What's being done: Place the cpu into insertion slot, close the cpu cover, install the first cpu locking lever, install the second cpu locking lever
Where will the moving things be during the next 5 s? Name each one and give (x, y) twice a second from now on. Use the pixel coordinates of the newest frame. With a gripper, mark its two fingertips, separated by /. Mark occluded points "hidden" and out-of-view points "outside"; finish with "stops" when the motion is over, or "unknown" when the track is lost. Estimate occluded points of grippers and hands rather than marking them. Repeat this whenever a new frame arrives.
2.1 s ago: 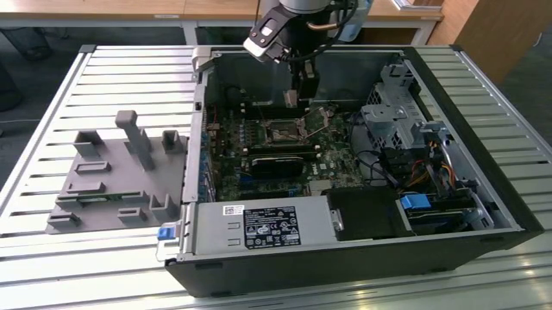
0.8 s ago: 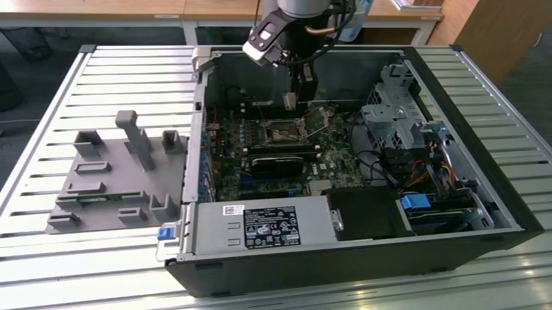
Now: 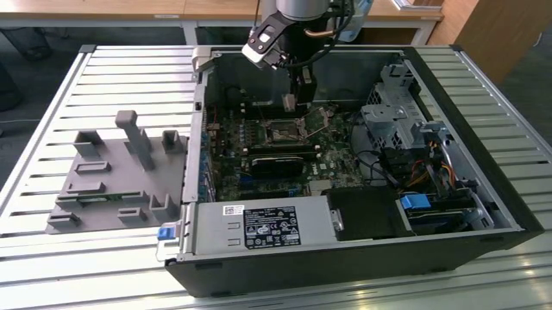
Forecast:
gripper: (300, 113)/(296, 98) (299, 114)/(295, 98) (299, 115)/(295, 99) (299, 115)/(295, 99) (299, 115)/(294, 99) (298, 115)/(294, 99) (297, 115)/(294, 100) (297, 117)/(293, 101) (297, 118)/(293, 102) (296, 119)/(292, 103) (295, 124)/(291, 108)

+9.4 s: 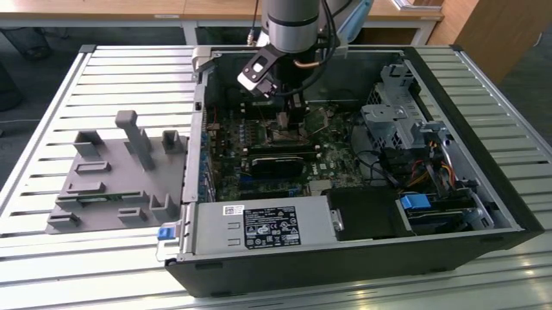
gripper: (292, 131)/(289, 116) (292, 132)/(289, 117) (292, 133)/(289, 117) (292, 133)/(289, 118) (291, 134)/(288, 119) (290, 135)/(287, 120) (290, 137)/(287, 121) (289, 138)/(286, 122) stops

